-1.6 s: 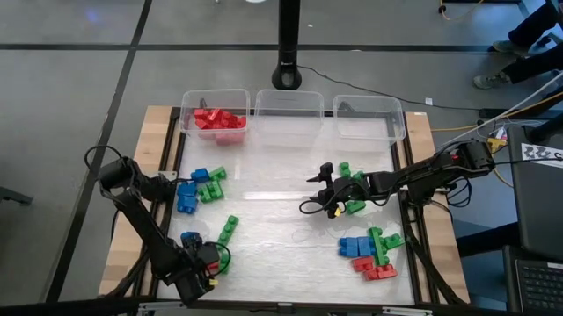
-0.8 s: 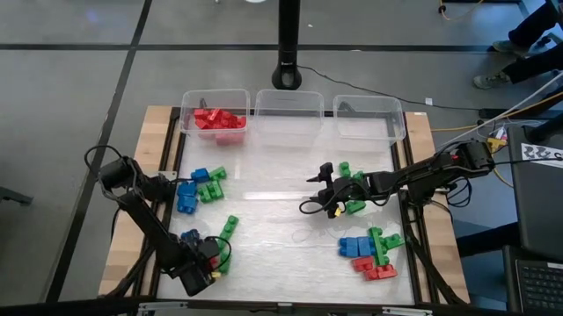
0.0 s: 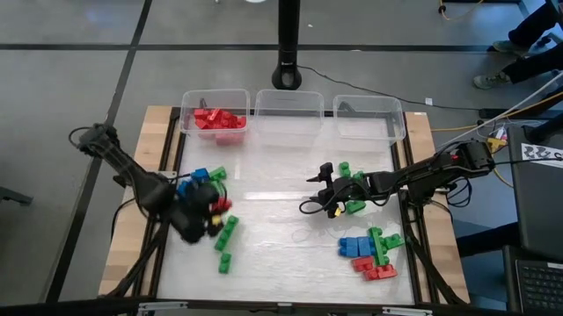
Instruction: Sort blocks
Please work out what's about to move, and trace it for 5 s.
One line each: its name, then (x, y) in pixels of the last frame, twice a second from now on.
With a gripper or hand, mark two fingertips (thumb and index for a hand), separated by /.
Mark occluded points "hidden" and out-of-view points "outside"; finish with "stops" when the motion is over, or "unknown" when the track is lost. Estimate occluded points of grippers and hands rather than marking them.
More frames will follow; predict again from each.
red block: (221, 205) (218, 165) (214, 125) (218, 117) (222, 118) stops
robot's left gripper: (223, 200)/(228, 209) (214, 130)/(222, 137) (209, 96)/(219, 103) (216, 102)/(230, 112) (245, 144)/(252, 160) (248, 171)/(252, 188) stops
robot's right gripper: (309, 197)/(307, 181) (310, 191)/(308, 175) (310, 188)/(309, 173) (310, 189)/(309, 173) (310, 194)/(308, 178) (328, 221)/(320, 204) (353, 263)/(348, 244) (359, 285)/(356, 265) (361, 281)/(358, 262) (369, 275)/(367, 256) (363, 279)/(361, 259)

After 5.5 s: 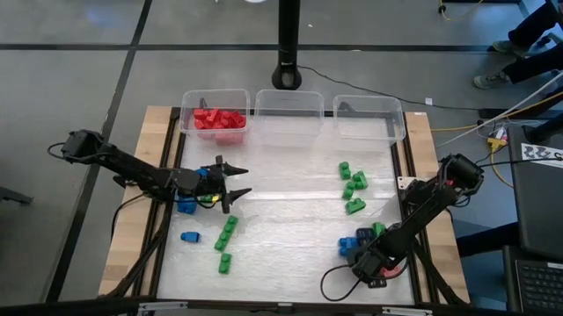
red block: hidden hidden hidden (304, 203) (267, 129) (250, 115) (234, 111) (236, 121) stops
robot's left gripper: (249, 172)/(252, 189) (249, 172)/(252, 189) (249, 172)/(252, 189) (248, 173)/(252, 190) (242, 173)/(245, 190) (237, 168)/(241, 185) stops
robot's right gripper: (364, 272)/(360, 254) (360, 263)/(356, 253) (355, 270)/(351, 259) (304, 209)/(300, 200) (263, 135)/(263, 124) (237, 110)/(238, 99) (227, 108)/(230, 94) (244, 125)/(243, 106) (298, 193)/(291, 175) (333, 256)/(330, 235) (369, 292)/(371, 272)

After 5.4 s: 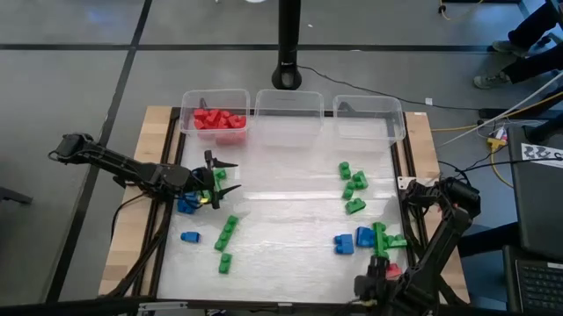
red block: hidden hidden hidden hidden hidden hidden (257, 148) (242, 108) (233, 103) (237, 110) (238, 114)
robot's right gripper: (361, 299)/(363, 278) (372, 289)/(373, 269) (376, 288)/(376, 269) (376, 282)/(375, 272) (344, 275)/(345, 267) (294, 217)/(292, 209) (256, 147)/(256, 139) (240, 109)/(242, 100) (227, 101)/(230, 92) (229, 114)/(233, 96) (278, 160)/(276, 138)

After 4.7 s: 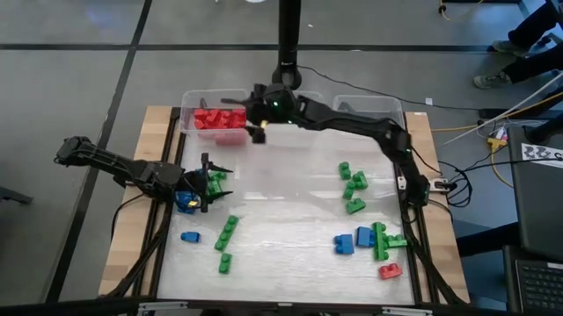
red block: (391, 271) (391, 271) (391, 271) (391, 271) hidden hidden hidden hidden hidden (267, 167) (259, 128)
robot's right gripper: (237, 125)/(238, 104) (300, 193)/(299, 171) (348, 270)/(354, 248) (385, 295)/(394, 275) (387, 282)/(390, 261) (385, 282)/(387, 263) (384, 285)/(385, 276) (340, 275)/(340, 273) (307, 224)/(307, 223) (270, 176)/(270, 175) (255, 118)/(256, 117)

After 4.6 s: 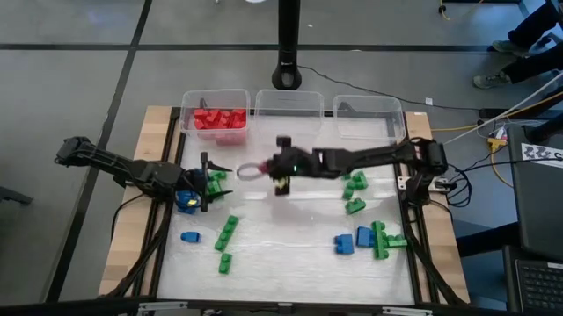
red block: (267, 167) (257, 118) (240, 94) (236, 106) (235, 114) stops
human hand: outside outside (245, 305)/(249, 293) (245, 305)/(250, 293) (249, 309)/(252, 299) (255, 313)/(259, 305) outside outside outside outside outside
robot's left gripper: (233, 172)/(233, 190) (225, 165)/(227, 184) (223, 158)/(227, 176) stops
robot's right gripper: (263, 164)/(263, 163) (254, 109)/(254, 108) (237, 86)/(238, 85) (232, 103)/(235, 93) (233, 110)/(236, 97) (241, 122)/(243, 109) (275, 154)/(274, 139) (319, 201)/(317, 187) (356, 217)/(360, 204) (357, 214)/(358, 201) (355, 208)/(356, 198)

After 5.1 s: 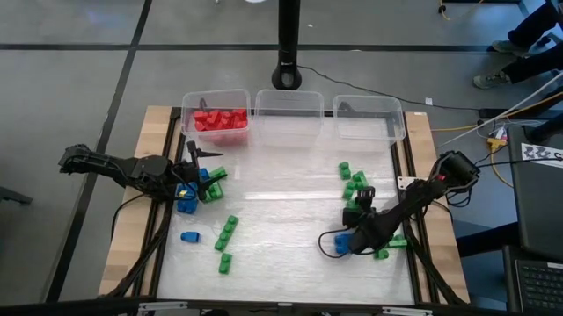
green block: (355, 206) (340, 197) (324, 189) (293, 128) hidden (306, 122) stops
robot's right gripper: (355, 207)/(355, 200) (355, 205)/(355, 205) (324, 186)/(324, 186) (294, 125)/(294, 125) (296, 104)/(297, 101) (305, 135)/(307, 121) (337, 183)/(341, 170) (343, 180)/(350, 170) (340, 170)/(349, 161) (339, 175)/(348, 167) (338, 174)/(342, 168)

